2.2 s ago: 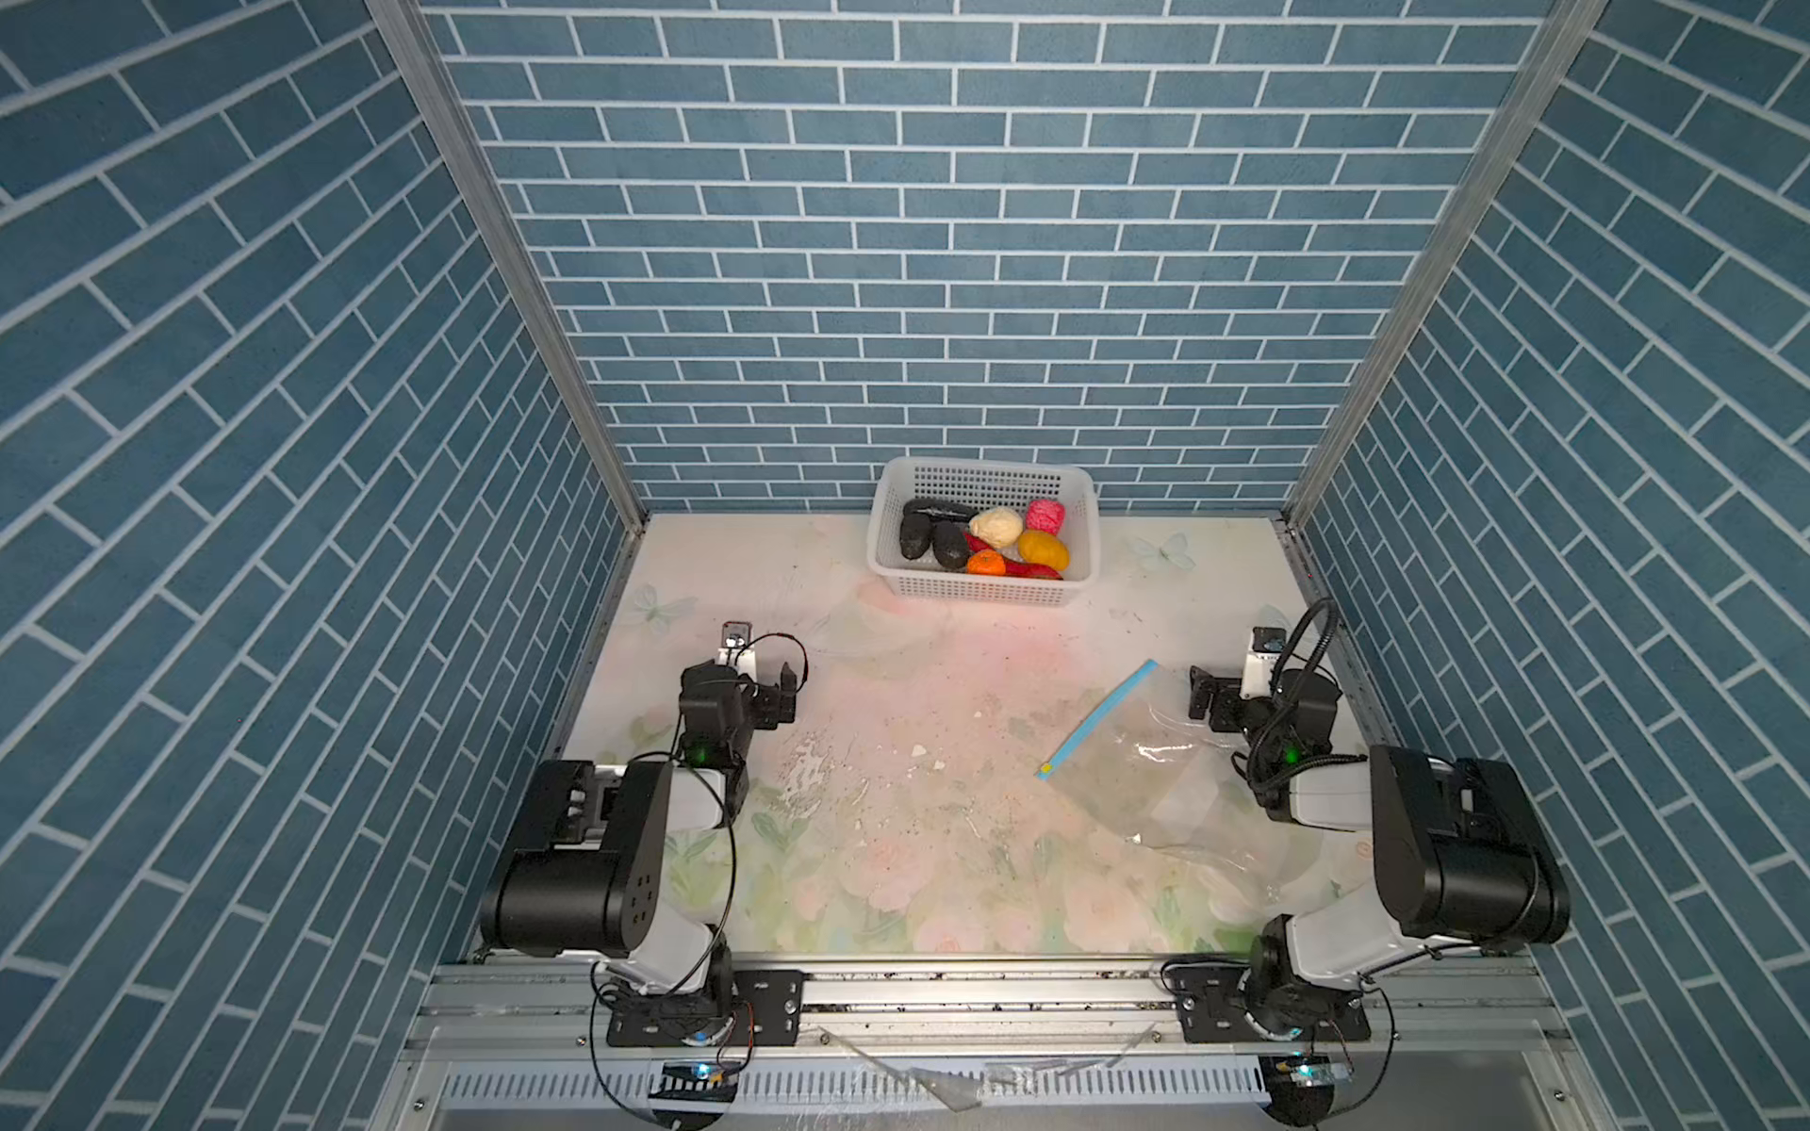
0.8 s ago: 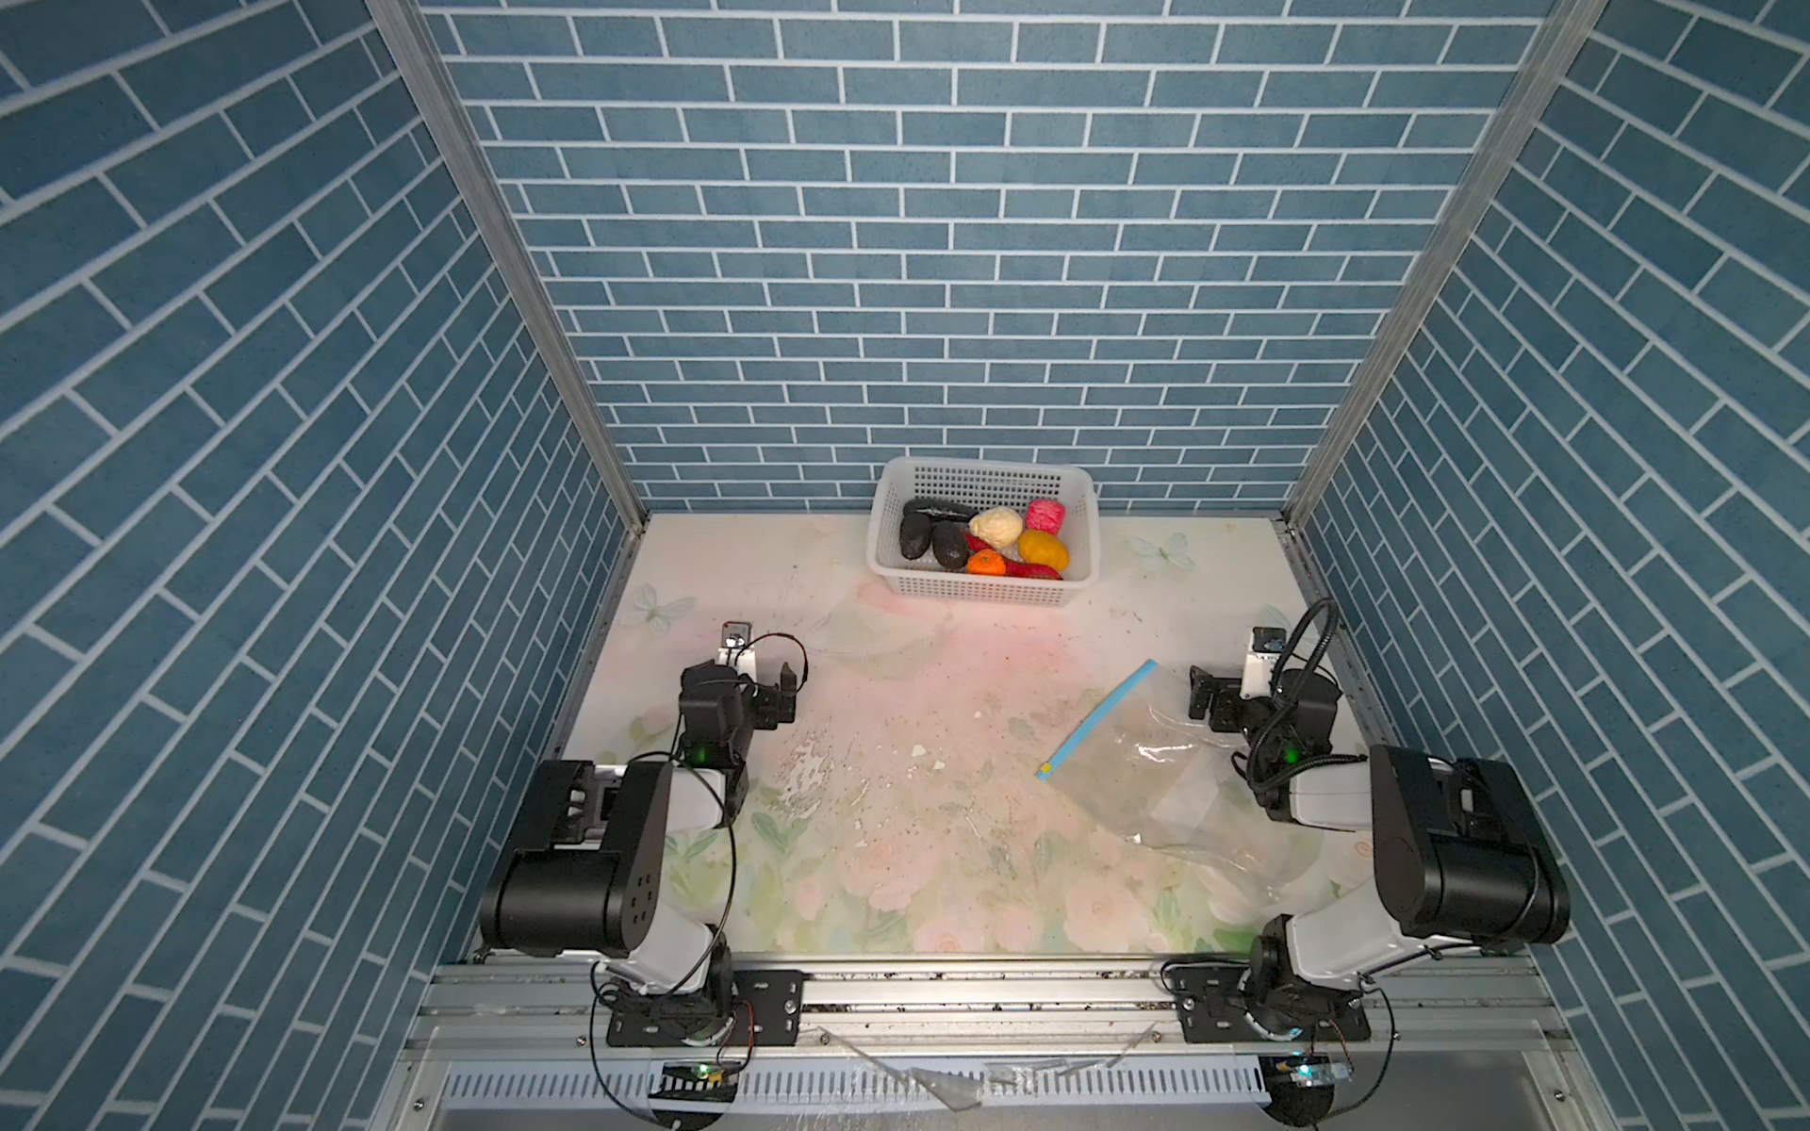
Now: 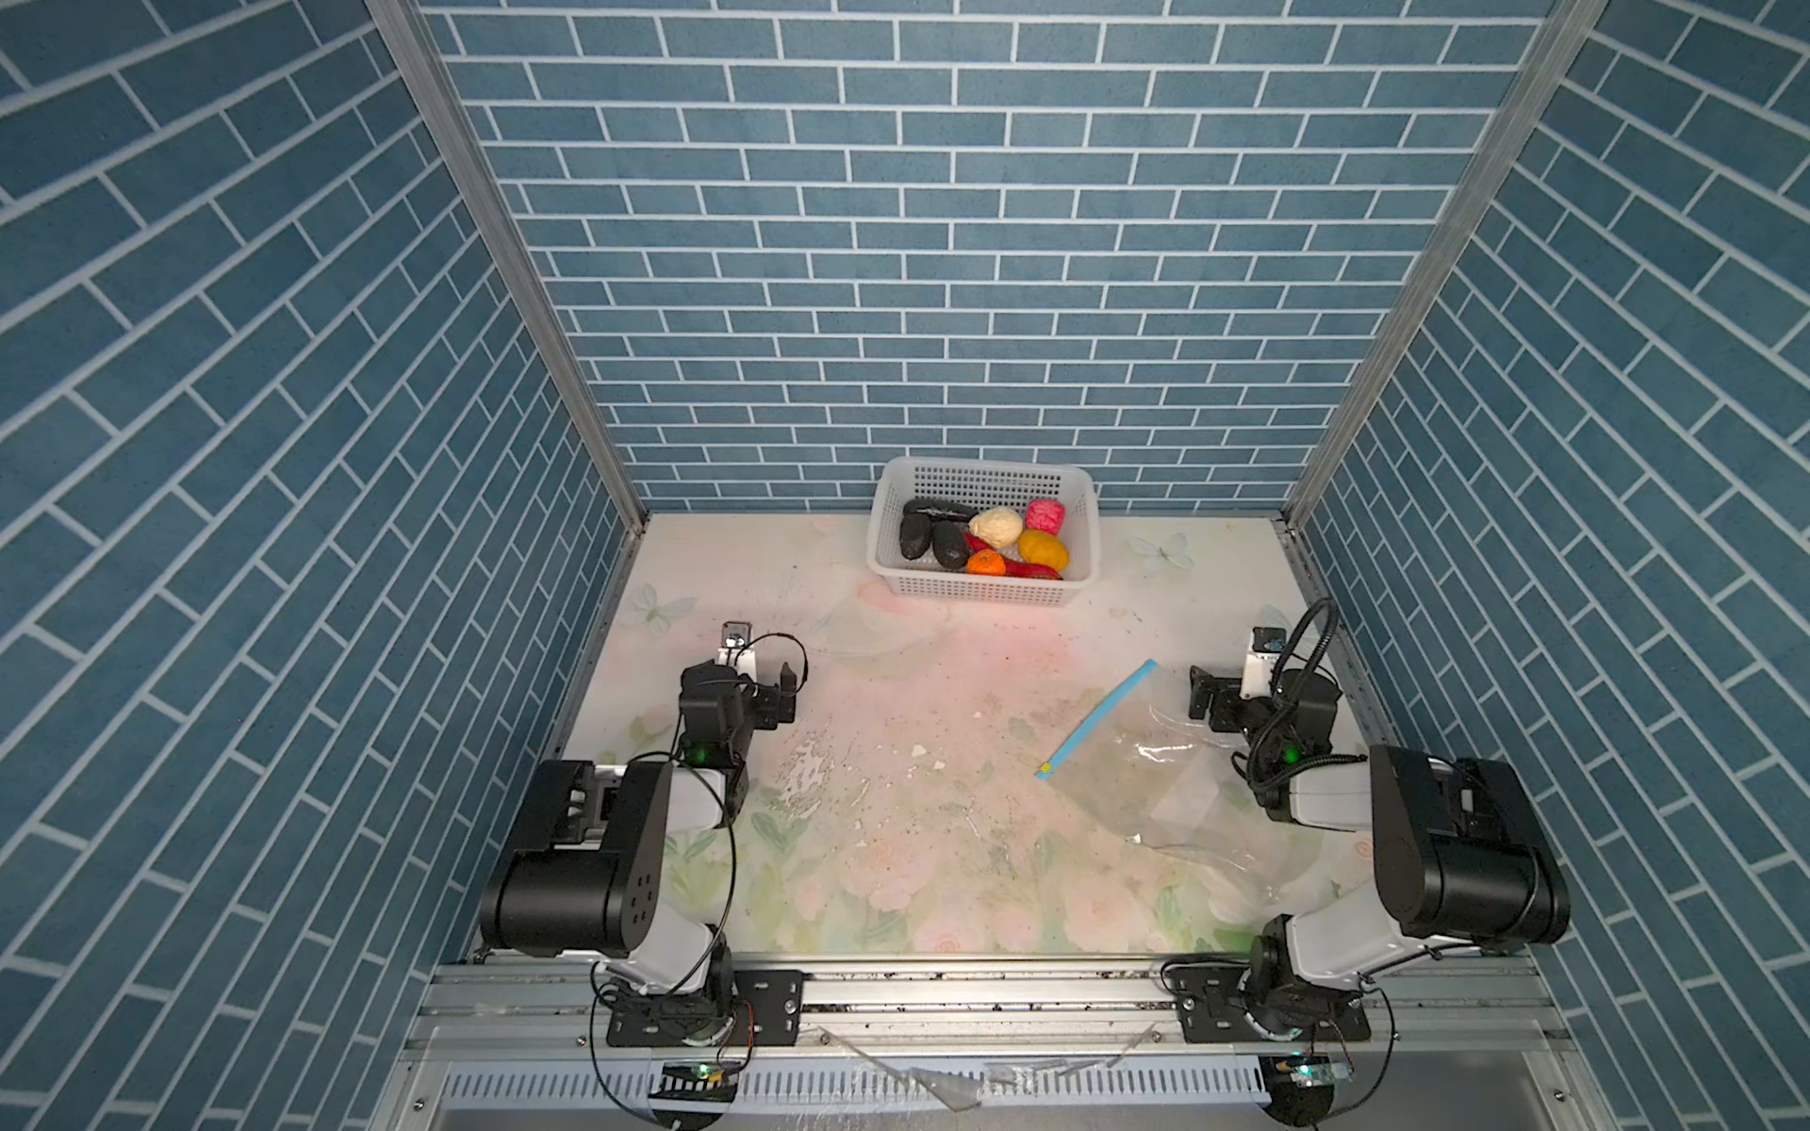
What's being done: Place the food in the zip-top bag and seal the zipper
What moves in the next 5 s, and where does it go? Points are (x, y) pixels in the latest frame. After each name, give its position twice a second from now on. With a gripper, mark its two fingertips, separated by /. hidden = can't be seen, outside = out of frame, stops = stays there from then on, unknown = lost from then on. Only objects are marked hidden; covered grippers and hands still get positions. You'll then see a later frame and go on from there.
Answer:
white plastic basket: (984, 532) (984, 532) (984, 532) (984, 532) (984, 532) (981, 533) (969, 541) (952, 563) stops
cream potato-shaped food: (995, 526) (995, 526) (995, 526) (995, 526) (995, 526) (994, 527) (980, 536) (963, 557) stops
pink round food: (1044, 517) (1044, 517) (1044, 517) (1044, 517) (1044, 517) (1042, 517) (1028, 524) (1013, 544) stops
yellow mango: (1044, 551) (1044, 551) (1044, 551) (1044, 551) (1044, 551) (1042, 551) (1031, 558) (1014, 578) stops
small orange: (987, 565) (987, 565) (987, 565) (987, 565) (987, 565) (985, 567) (975, 576) (957, 599) (950, 608) (950, 608) hidden
red chili pepper: (1010, 563) (1010, 563) (1010, 563) (1010, 563) (1010, 563) (1008, 564) (997, 573) (982, 594) stops
dark avocado: (950, 546) (950, 546) (950, 546) (950, 546) (950, 546) (949, 549) (935, 559) (918, 582) stops
dark avocado: (914, 534) (914, 534) (914, 534) (914, 534) (914, 534) (912, 537) (898, 550) (879, 573) stops
long dark eggplant: (942, 509) (942, 509) (942, 509) (942, 509) (942, 509) (939, 512) (924, 522) (906, 543) stops
robot's left gripper: (717, 664)/(785, 668) (717, 664)/(785, 668) (720, 613)/(791, 618) (776, 550)/(839, 541) (853, 534)/(904, 523) (886, 549)/(930, 534) (872, 566)/(918, 550) (839, 603)/(888, 585) (823, 605)/(878, 586) (881, 636)/(941, 632) (961, 674)/(1018, 686)
robot's right gripper: (1193, 670)/(1257, 673) (1197, 669)/(1262, 674) (1203, 626)/(1272, 637) (1120, 572)/(1172, 594) (1090, 531)/(1131, 554) (1058, 533)/(1087, 550) (1039, 544)/(1067, 557) (1016, 569)/(1047, 579) (1033, 575)/(1076, 588) (1130, 634)/(1194, 652) (1294, 749)/(1373, 802)

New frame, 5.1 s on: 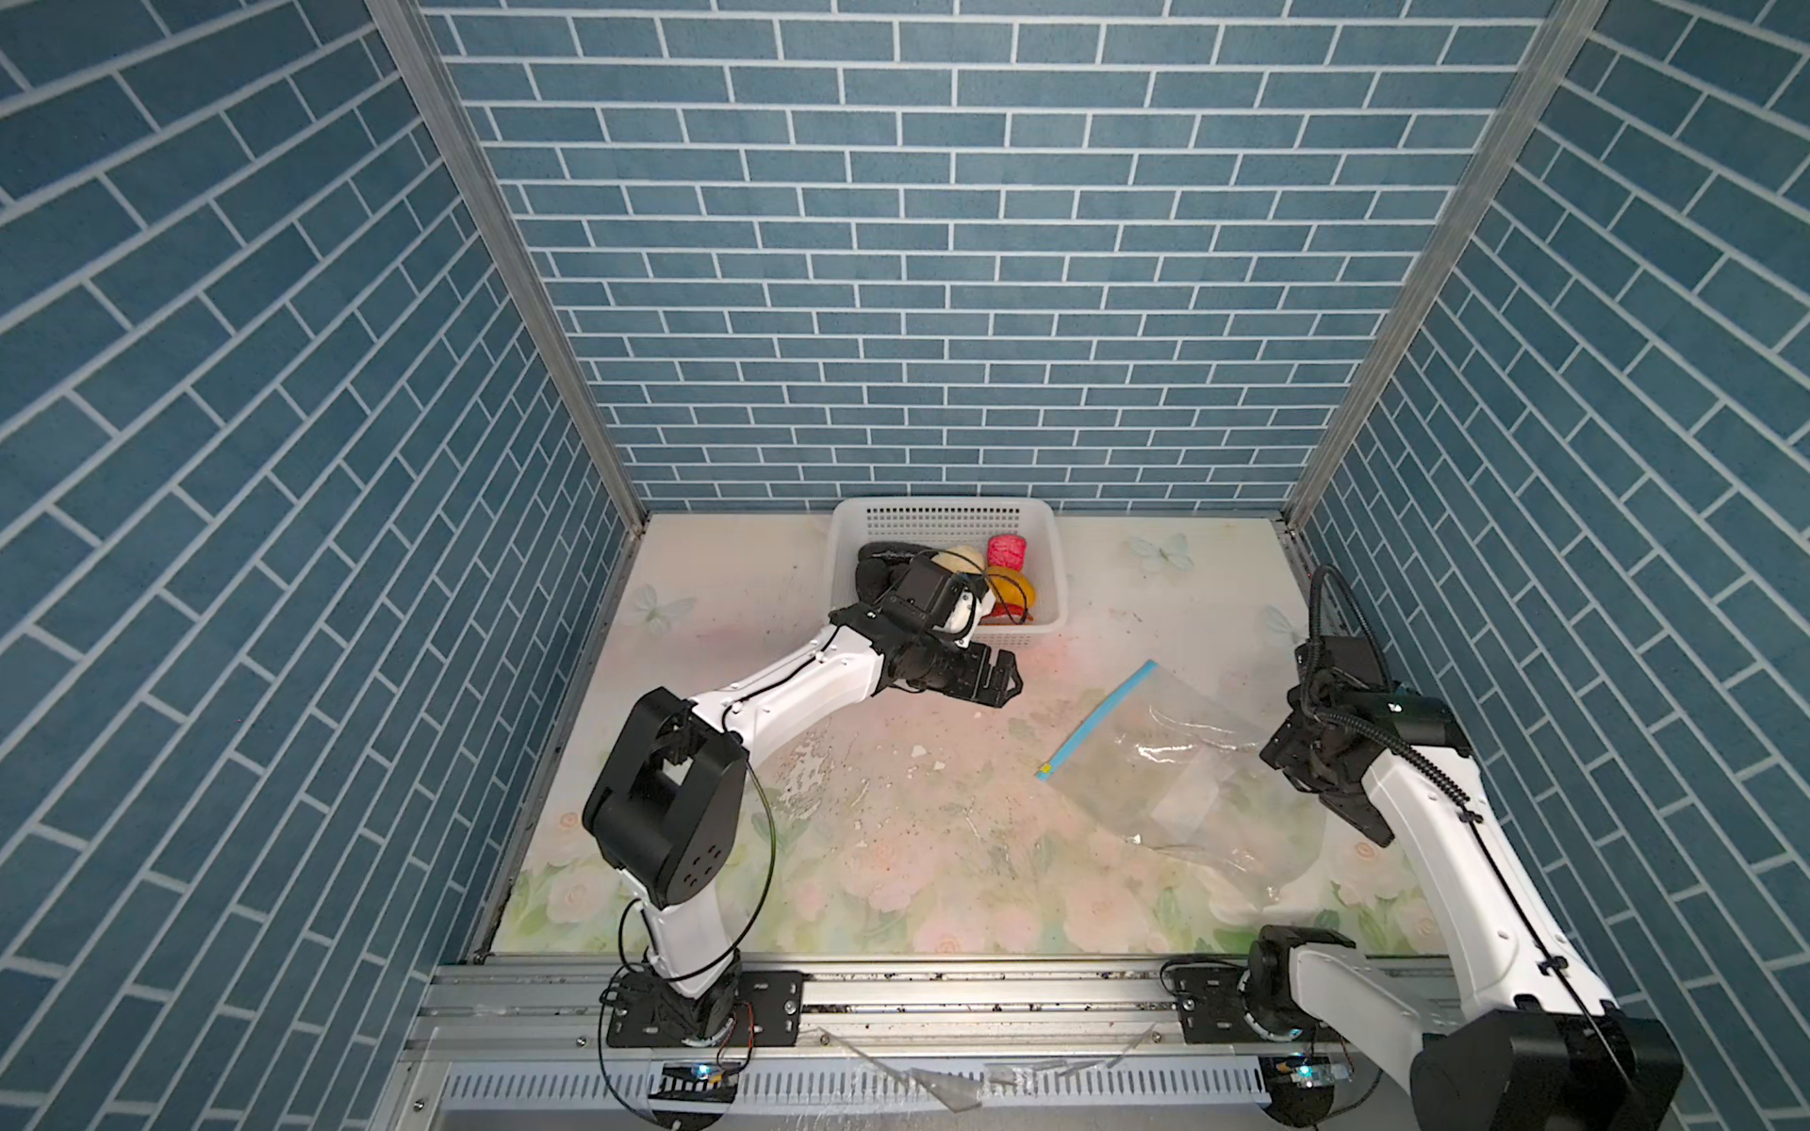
clear zip-top bag with blue zipper: (1182, 783) (1171, 759) (1160, 742) (1153, 732) (1154, 735) (1159, 739) (1163, 743) stops
robot's left gripper: (962, 675)/(1020, 687) (1002, 700)/(1058, 714) (1032, 712)/(1086, 729) (1033, 724)/(1084, 739) (1054, 750)/(1086, 758) (1062, 784)/(1090, 795) (1000, 761)/(1032, 768) (918, 767)/(963, 762) (868, 772)/(924, 757) stops
robot's right gripper: (1295, 762)/(1372, 817) (1233, 737)/(1300, 782) (1198, 707)/(1254, 740) (1191, 688)/(1242, 715) (1195, 681)/(1245, 708) (1227, 679)/(1286, 708) (1203, 698)/(1265, 714) (1092, 716)/(1145, 707) (1049, 753)/(1097, 736) (1049, 764)/(1090, 749) (1061, 759)/(1082, 751)

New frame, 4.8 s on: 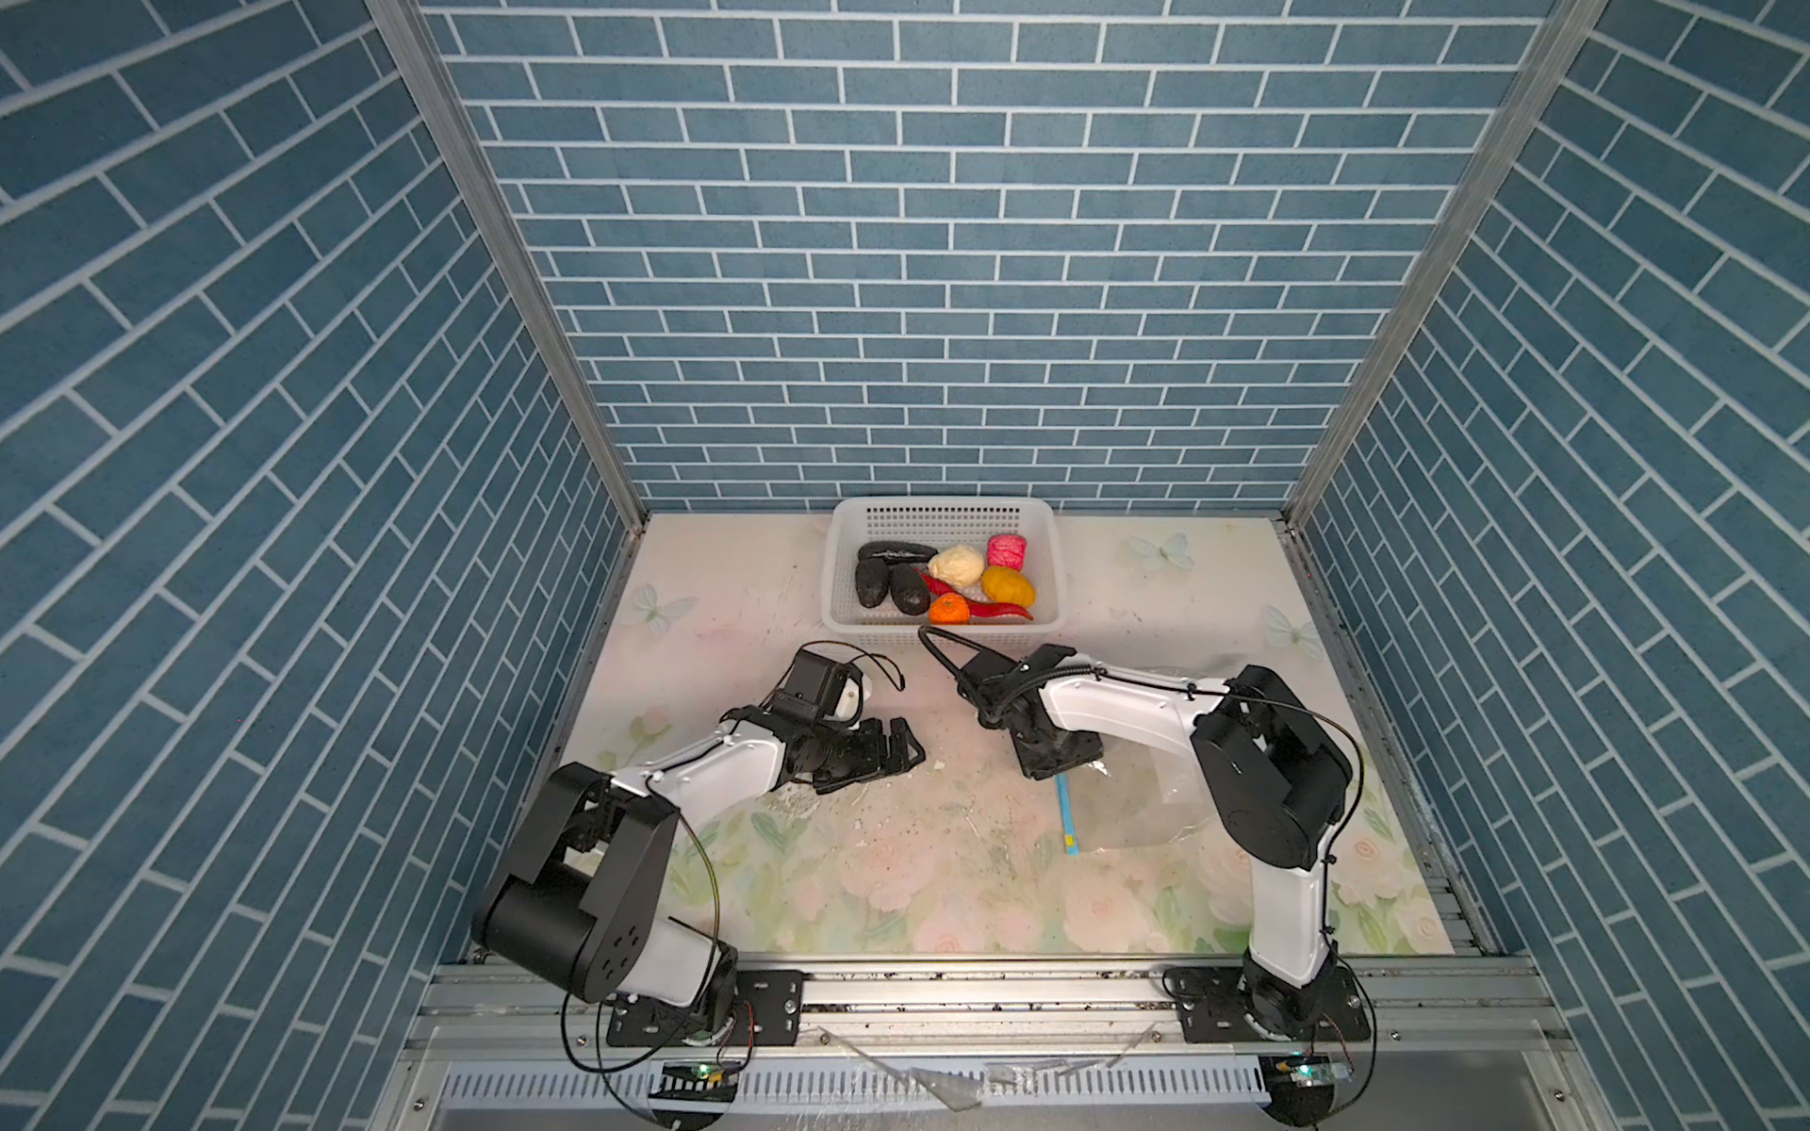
clear zip-top bag with blue zipper: (1171, 746) (1178, 749) (1182, 749) (1197, 736) (1225, 714) (1238, 707) (1234, 707) (1236, 710) (1239, 713) (1246, 716) (1256, 720)
robot's left gripper: (867, 773)/(923, 757) (866, 774)/(923, 759) (866, 777)/(922, 761) (878, 772)/(934, 759) (1021, 696)/(1068, 698) (1103, 692)/(1138, 699) (1122, 688)/(1139, 692) (1132, 689)/(1134, 689) (1150, 688)/(1151, 688) stops
robot's right gripper: (1056, 761)/(1086, 749) (1069, 764)/(1078, 761) (1082, 768)/(1083, 767) (1107, 736)/(1107, 736) (1147, 698)/(1148, 698) (1153, 689)/(1154, 689) (1148, 691)/(1149, 691) (1165, 699)/(1167, 700) (1167, 697)/(1192, 702) (1185, 690)/(1186, 690) (1224, 676)/(1225, 676)

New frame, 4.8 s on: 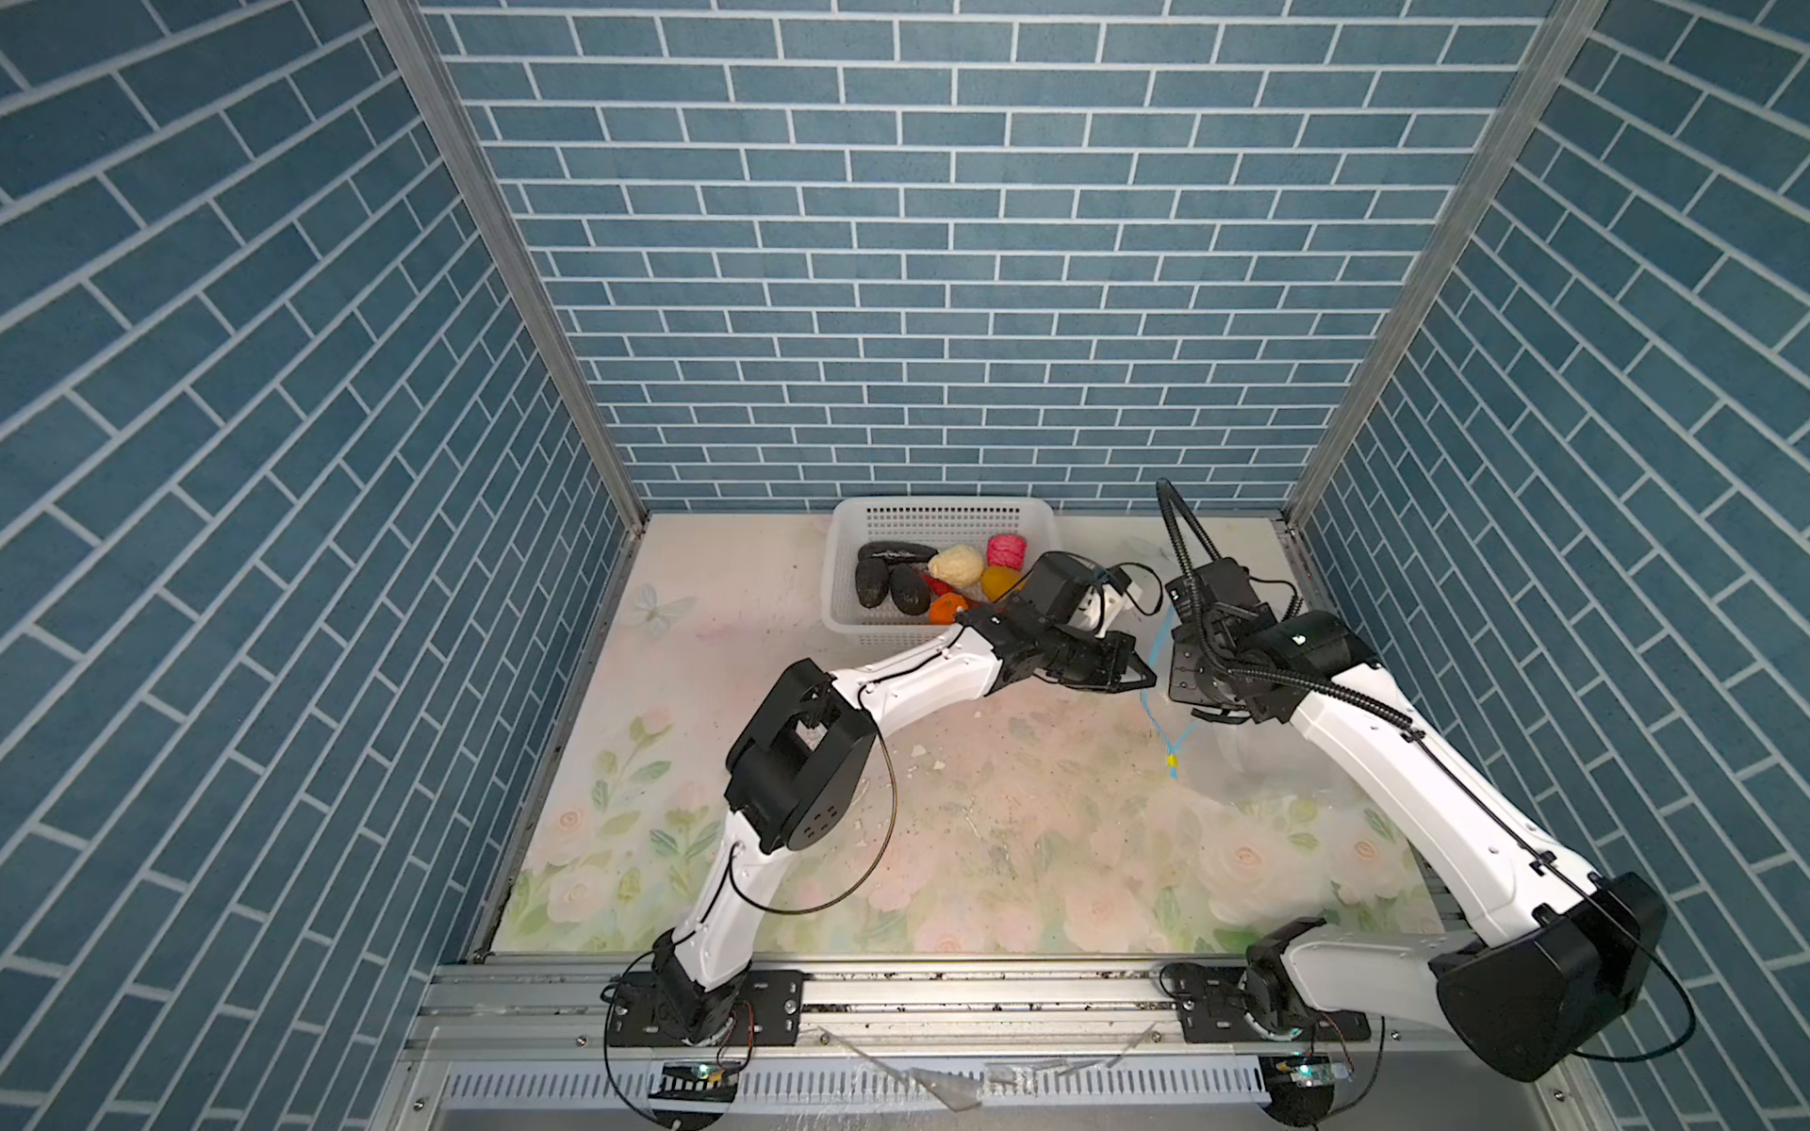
white plastic basket: (945, 571) (945, 571) (945, 571) (945, 571) (945, 571) (945, 571) (947, 577) (950, 584) (948, 600) (942, 607) (936, 614)
clear zip-top bag with blue zipper: (1253, 718) (1261, 724) (1249, 719) (1233, 711) (1230, 710) (1227, 710) (1223, 710) stops
cream potato-shaped food: (956, 565) (956, 565) (956, 565) (956, 565) hidden hidden hidden (961, 577) (957, 594) (951, 602) (945, 605)
pink round food: (1007, 551) (1007, 551) (1007, 551) (1007, 551) hidden (1007, 551) (1011, 559) (1015, 567) (1015, 588) stops
yellow mango: (1007, 585) (1007, 585) (1007, 585) (1007, 585) hidden (1007, 585) (1009, 595) (1010, 604) (1007, 622) stops
small orange: (950, 608) (950, 608) (950, 608) (950, 608) hidden (950, 608) hidden hidden hidden (942, 653) (939, 659)
red chili pepper: (976, 602) (976, 602) (976, 602) (976, 602) hidden (976, 602) (978, 612) (978, 623) (974, 642) stops
long dark eggplant: (899, 551) (899, 551) (899, 551) (899, 551) (899, 551) (899, 551) hidden hidden hidden (899, 582) (891, 588)
robot's left gripper: (1154, 681)/(1156, 681) (1149, 689)/(1149, 689) (1124, 691)/(1125, 691) (1096, 701)/(1110, 701) (1040, 620)/(1079, 624) (975, 598)/(1015, 603) (956, 623)/(996, 630) (946, 631)/(987, 636) (936, 650)/(979, 651) (883, 647)/(930, 646) (880, 661)/(928, 659)
robot's right gripper: (1207, 677)/(1208, 677) (1230, 683)/(1230, 683) (1193, 679)/(1194, 679) (1155, 684)/(1156, 684) (1152, 682)/(1153, 682) (1144, 687)/(1145, 687) (1139, 687)/(1139, 687) (1137, 687)/(1138, 687) stops

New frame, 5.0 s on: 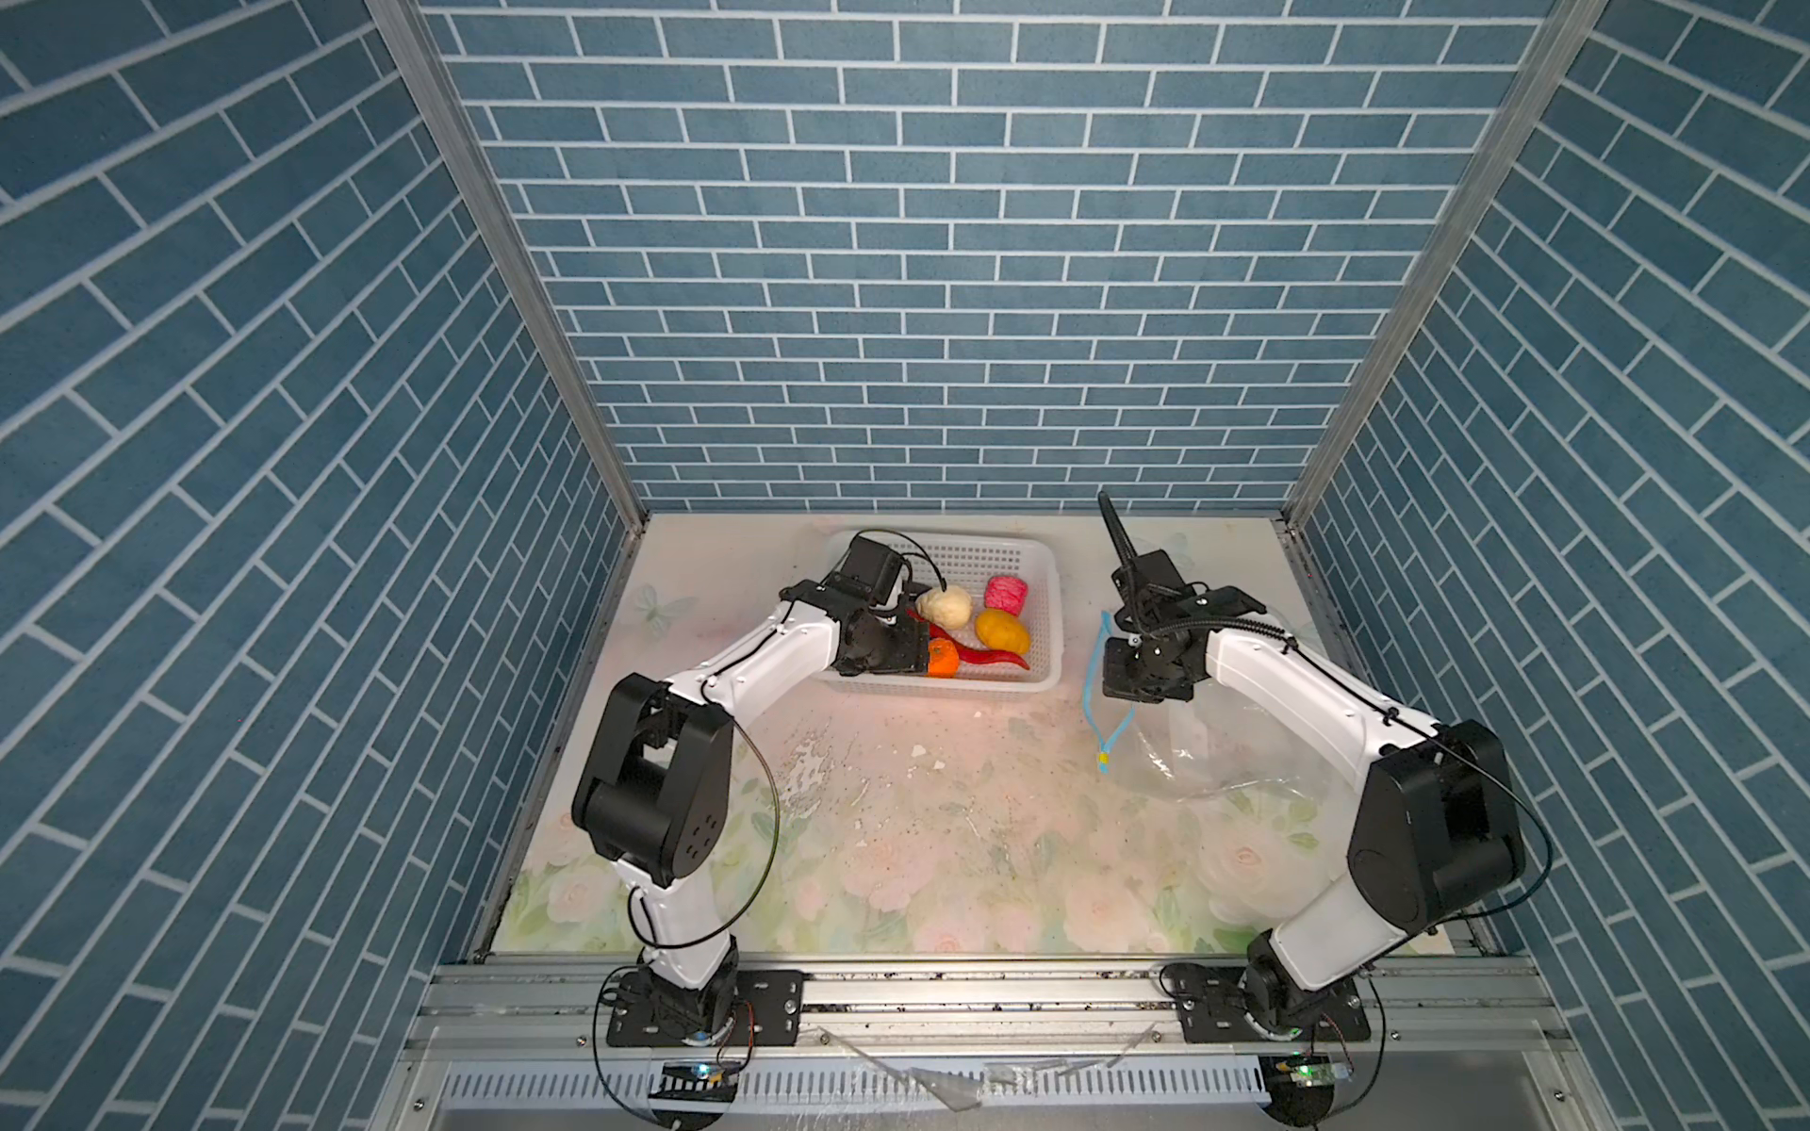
cream potato-shaped food: (945, 605) (945, 605) (945, 607) (947, 610) (950, 613) (950, 615) (950, 616) (950, 616) (950, 616) (956, 616) (983, 626)
robot's left gripper: (880, 661)/(928, 659) (910, 603)/(963, 605) (925, 586)/(978, 590) (920, 595)/(977, 600) (920, 603)/(978, 608) (920, 606)/(978, 611) (920, 605)/(974, 612) (922, 605)/(971, 612) (921, 607)/(969, 613) (927, 602)/(976, 607) (960, 605)/(1012, 611)

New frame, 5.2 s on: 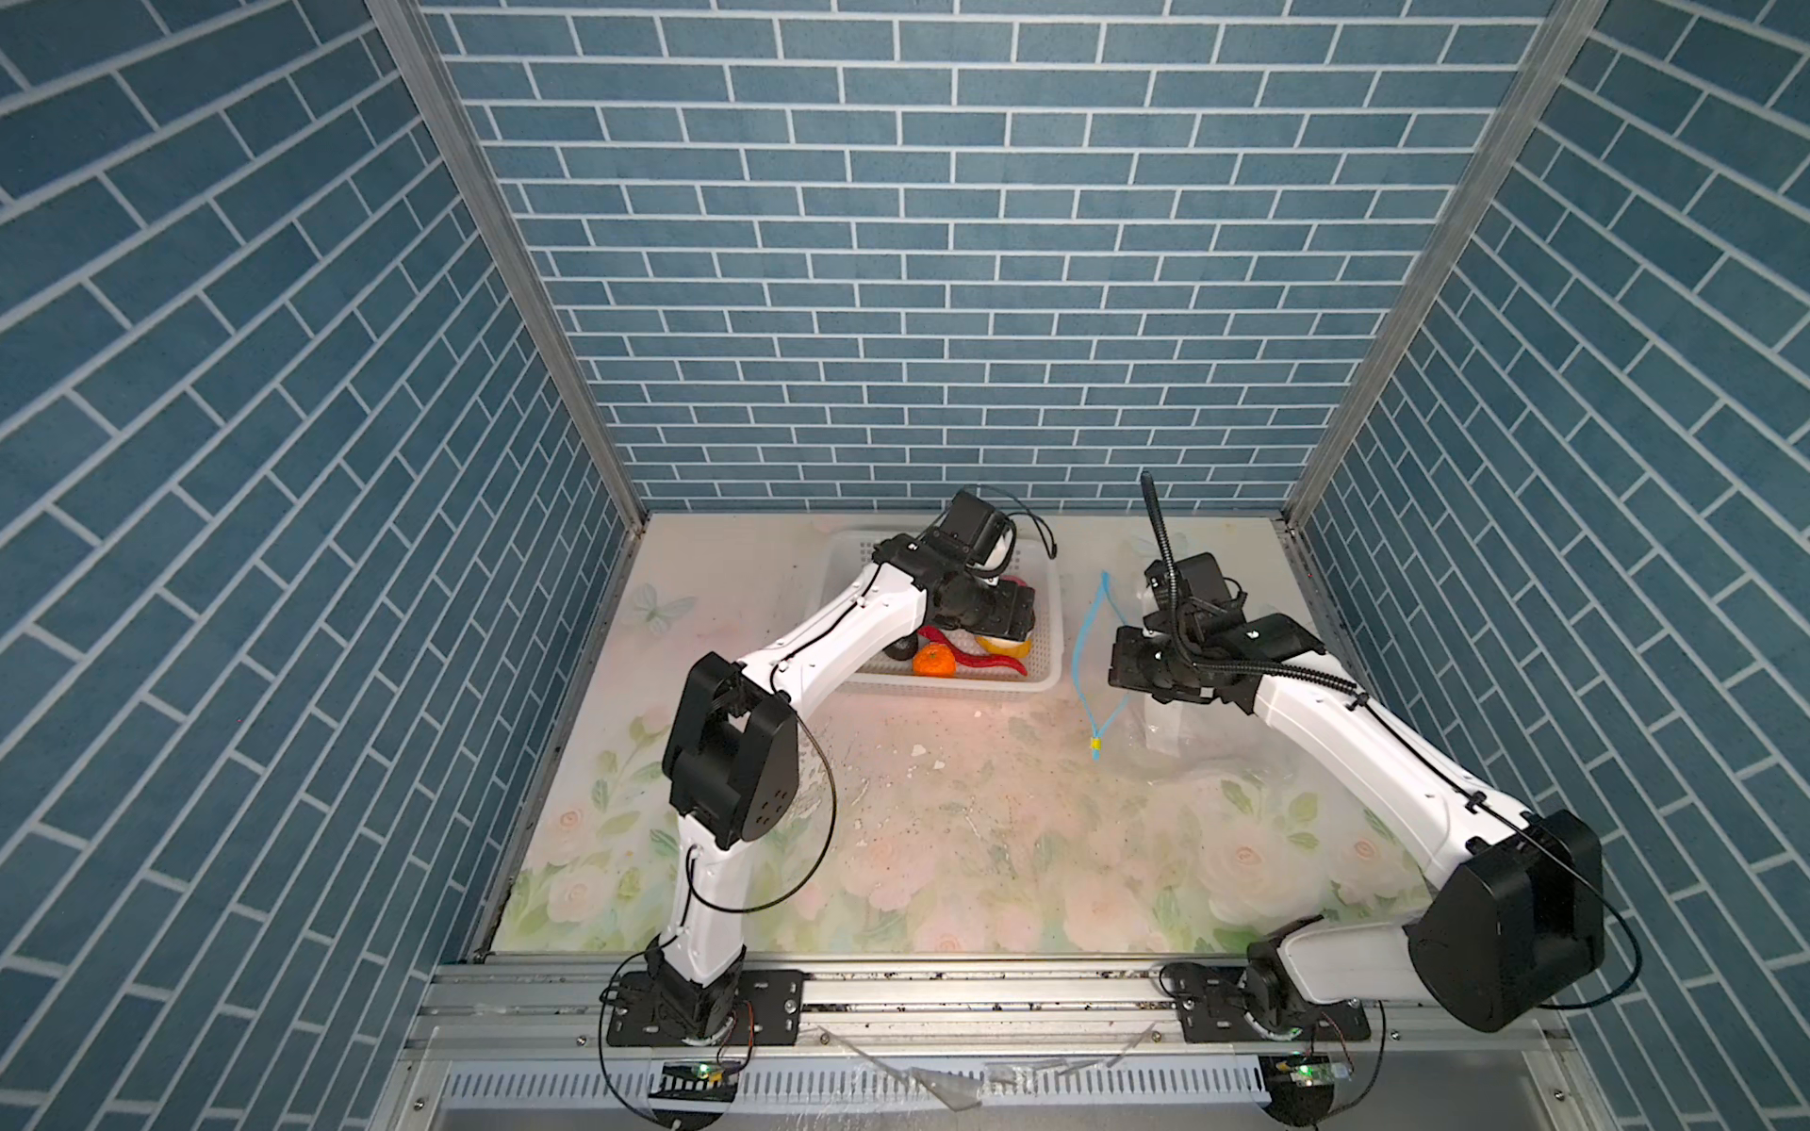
clear zip-top bag with blue zipper: (1188, 690) (1176, 682) (1164, 675) (1158, 672) (1150, 667) stops
cream potato-shaped food: (995, 631) (1018, 653) (1041, 672) (1058, 670) (1057, 685) (1052, 692) (1075, 698) (1100, 704) (1124, 709) (1132, 704) (1139, 699)
robot's left gripper: (979, 616)/(1031, 623) (1010, 644)/(1057, 659) (1030, 651)/(1064, 690) (1058, 642)/(1083, 697) (1059, 651)/(1077, 711) (1055, 657)/(1073, 716) (1052, 655)/(1073, 711) (1047, 651)/(1073, 709) (1044, 647)/(1073, 709) (1038, 642)/(1074, 704) (998, 608)/(1055, 647)
robot's right gripper: (1116, 666)/(1116, 666) (1095, 661)/(1096, 661) stops

